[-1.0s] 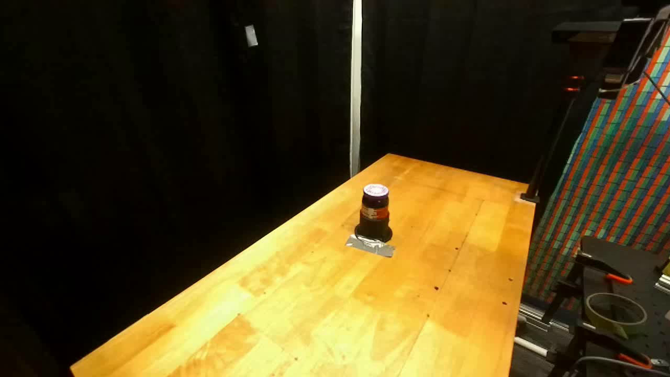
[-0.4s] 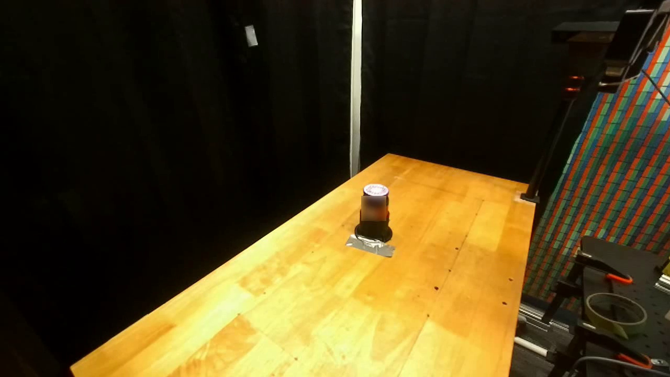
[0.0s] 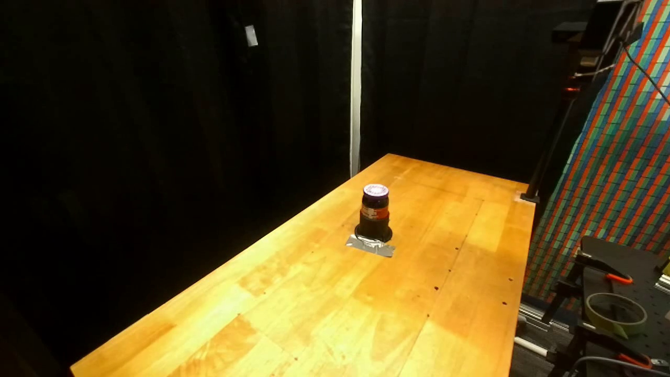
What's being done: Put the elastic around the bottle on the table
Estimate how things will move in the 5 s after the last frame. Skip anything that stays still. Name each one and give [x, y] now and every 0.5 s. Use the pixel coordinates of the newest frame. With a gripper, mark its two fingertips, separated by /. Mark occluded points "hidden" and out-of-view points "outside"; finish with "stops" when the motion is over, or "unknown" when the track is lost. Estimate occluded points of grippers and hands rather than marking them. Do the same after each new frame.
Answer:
thin elastic band: [594, 71] [507, 76] [419, 109] [376, 139] [362, 162] [367, 178] [372, 182] [377, 186] [382, 191] [383, 197] [381, 201]
gripper: [602, 68]/[583, 82] [516, 71]/[498, 86] [430, 104]/[407, 119] [388, 135]/[363, 147] [374, 159]/[349, 170] [380, 176]/[355, 188] [383, 188]/[359, 200] [388, 190]/[363, 201] [399, 192]/[373, 202] [400, 200]/[376, 209] [398, 209]/[388, 212]

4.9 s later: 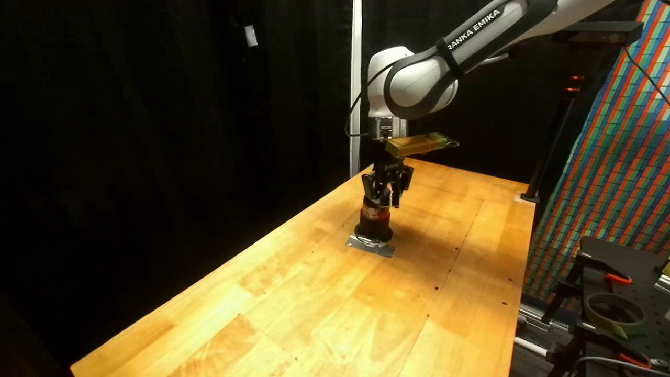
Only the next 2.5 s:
gripper: [396, 206]/[382, 211] [396, 209]/[395, 210] [387, 200]/[385, 201] [387, 200]/[385, 201] [388, 198]/[386, 200] [394, 193]/[391, 194]

